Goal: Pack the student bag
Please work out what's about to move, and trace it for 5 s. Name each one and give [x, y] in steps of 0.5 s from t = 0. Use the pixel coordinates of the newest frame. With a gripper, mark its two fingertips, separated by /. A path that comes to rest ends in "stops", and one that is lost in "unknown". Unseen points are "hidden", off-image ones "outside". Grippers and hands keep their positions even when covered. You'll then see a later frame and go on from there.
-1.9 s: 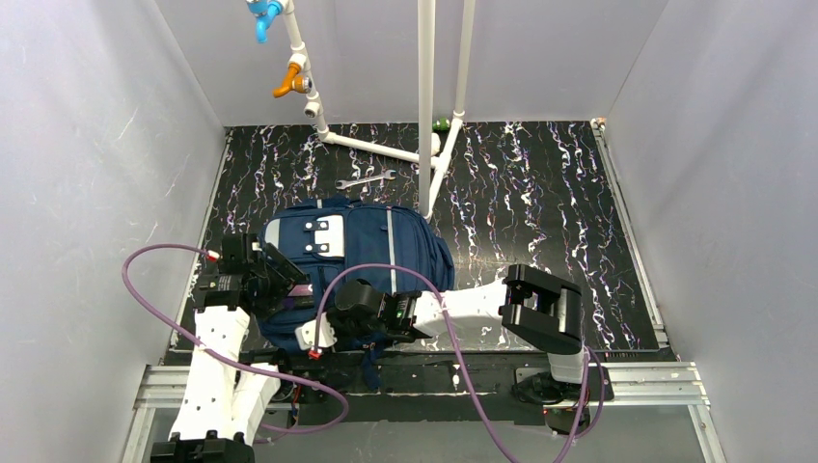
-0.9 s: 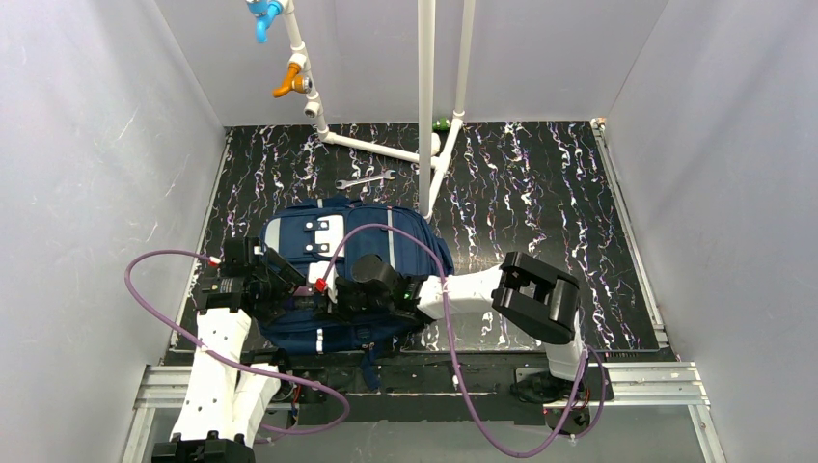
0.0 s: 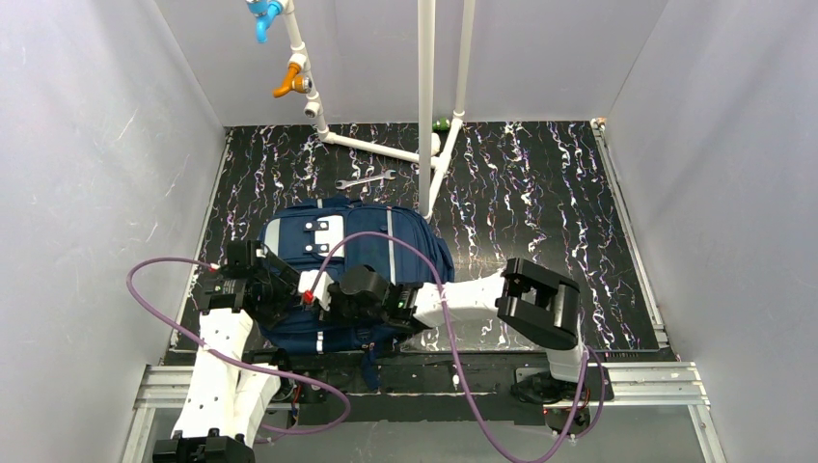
left gripper: [302, 281]/[288, 307] [306, 288]/[290, 309] [310, 295]/[292, 311] [314, 297]/[305, 321] [315, 300]/[308, 324] [315, 301]/[306, 323] stops
right gripper: [313, 303]/[317, 313] [317, 290]/[321, 299] [322, 277]/[324, 284] [323, 279]/[325, 285] [325, 286]/[328, 291] [322, 291]/[324, 297] [314, 294]/[317, 300] [311, 297]/[315, 304] [315, 298]/[319, 306] [321, 285]/[325, 293] [328, 248]/[332, 255]

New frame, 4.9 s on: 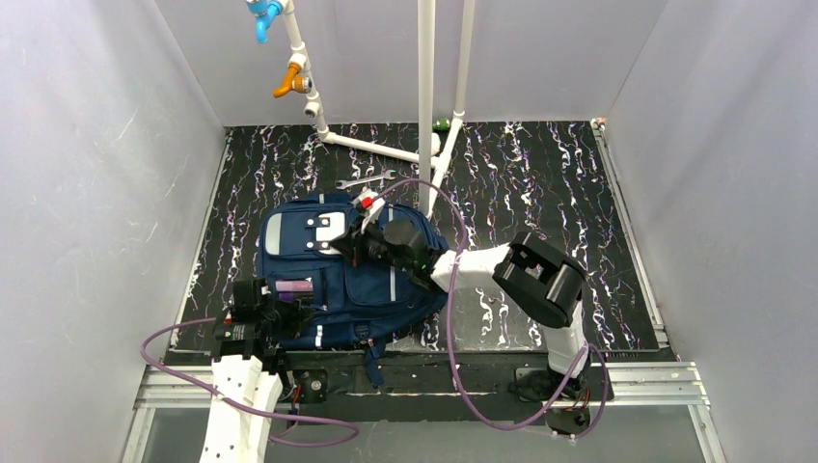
pink tube: [294, 285] [293, 284] [293, 283] hidden hidden hidden [295, 284] [297, 284] [298, 281] [296, 271] [295, 263]
left gripper: [313, 307]/[304, 327] [304, 299]/[296, 323] [277, 286]/[266, 310] [277, 284]/[265, 308] [281, 284]/[268, 307] [283, 285]/[271, 307] [288, 289]/[277, 310] [300, 298]/[289, 318] [307, 303]/[297, 322] [305, 296]/[295, 316] [302, 292]/[292, 313]
right gripper: [329, 242]/[332, 248] [324, 281]/[330, 290] [310, 299]/[315, 307] [305, 306]/[310, 313] [303, 313]/[309, 321] [305, 322]/[310, 331] [308, 320]/[313, 329] [316, 302]/[319, 309] [319, 286]/[321, 292] [316, 272]/[319, 278] [314, 262]/[317, 267]

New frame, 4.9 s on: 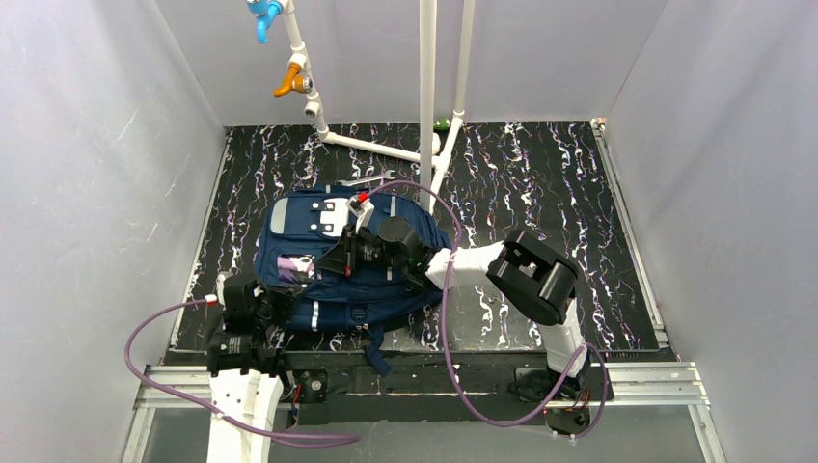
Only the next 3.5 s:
left gripper: [303, 292]/[293, 312] [303, 290]/[291, 315] [309, 284]/[298, 314] [316, 279]/[309, 309] [319, 287]/[307, 311] [316, 291]/[302, 315] [308, 287]/[293, 310] [299, 260]/[281, 287]
right gripper: [314, 262]/[317, 267] [315, 261]/[318, 267] [321, 261]/[325, 267] [323, 265]/[327, 271] [323, 268]/[327, 274] [319, 257]/[322, 263] [336, 221]/[341, 235] [430, 187]/[439, 221]

